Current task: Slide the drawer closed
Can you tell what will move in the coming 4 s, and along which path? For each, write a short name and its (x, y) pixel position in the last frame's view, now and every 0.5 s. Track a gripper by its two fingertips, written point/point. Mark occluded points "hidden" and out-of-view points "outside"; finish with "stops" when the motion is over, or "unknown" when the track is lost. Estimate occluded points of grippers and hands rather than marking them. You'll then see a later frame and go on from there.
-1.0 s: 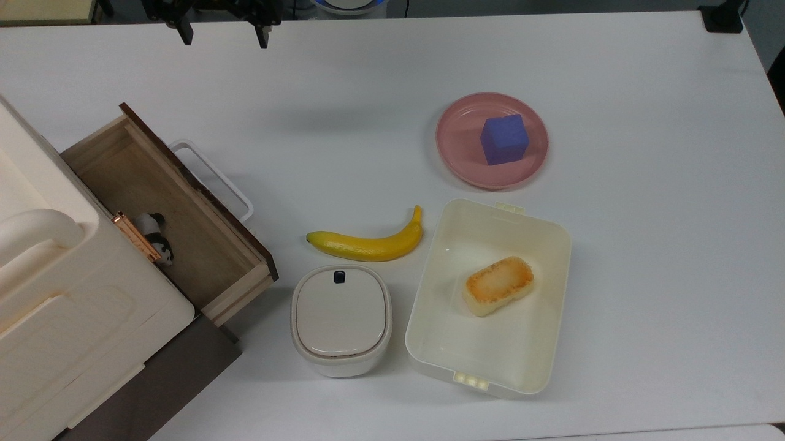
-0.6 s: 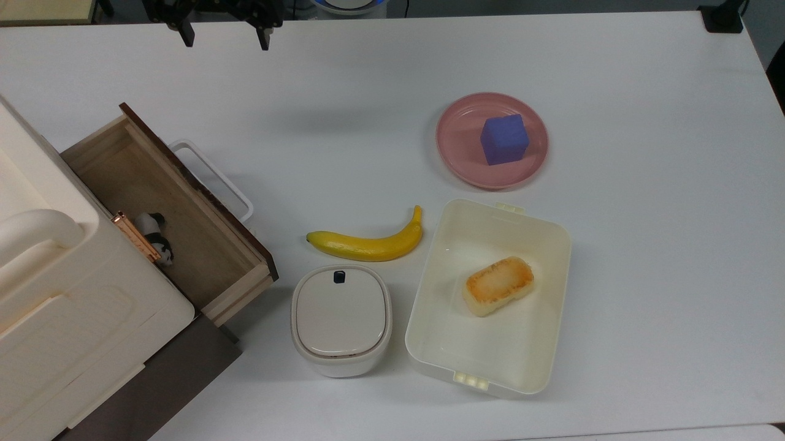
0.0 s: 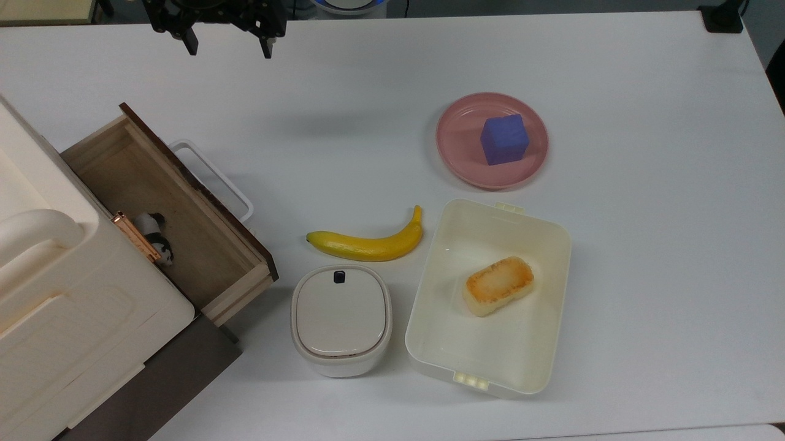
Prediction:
wooden drawer with white handle: (155, 222) (155, 222) (155, 222) (155, 222) (155, 222) (155, 222) (152, 223) (118, 249) (87, 271)
gripper: (199, 53)/(266, 55) (206, 59)/(273, 61) (222, 65)/(288, 65) (223, 66)/(288, 66) (254, 76)/(289, 78) (273, 131)/(280, 135) (239, 164)/(242, 168) (189, 207)/(192, 210) (156, 223)/(158, 227)

